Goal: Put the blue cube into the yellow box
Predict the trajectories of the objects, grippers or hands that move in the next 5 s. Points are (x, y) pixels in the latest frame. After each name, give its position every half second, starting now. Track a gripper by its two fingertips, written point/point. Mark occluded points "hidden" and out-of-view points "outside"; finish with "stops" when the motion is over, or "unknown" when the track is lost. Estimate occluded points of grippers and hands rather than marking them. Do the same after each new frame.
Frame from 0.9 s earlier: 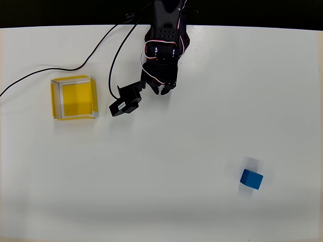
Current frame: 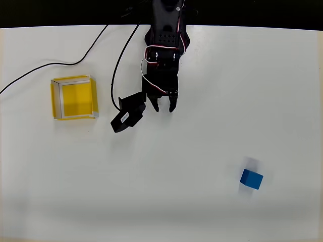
blue cube: (251, 179) (251, 179) (251, 179) (251, 179) (251, 179) (251, 179) (251, 179) (250, 180) (219, 197) (187, 213) (113, 179)
gripper: (159, 112)/(167, 112) (173, 159)/(186, 157) (195, 191)/(225, 186) (210, 201)/(242, 194) (222, 200)/(252, 192) (240, 198)/(269, 186) (246, 198)/(271, 186) (247, 195)/(264, 186) (242, 198)/(253, 191) (192, 227)/(206, 224) (99, 188)/(114, 194)

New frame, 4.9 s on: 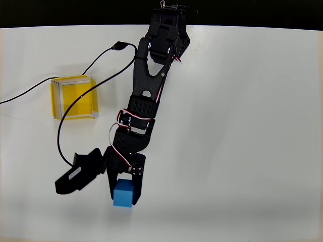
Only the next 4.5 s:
blue cube: (124, 193) (70, 123) (67, 102) (72, 98) (77, 95) (82, 92) stops
gripper: (117, 205)/(133, 209) (62, 122)/(72, 134) (62, 100)/(70, 111) (63, 98)/(70, 109) (67, 95)/(75, 106) (64, 95)/(75, 111) (57, 116)/(72, 132) (122, 138)/(122, 138) (154, 113)/(154, 113) (157, 93)/(157, 93)

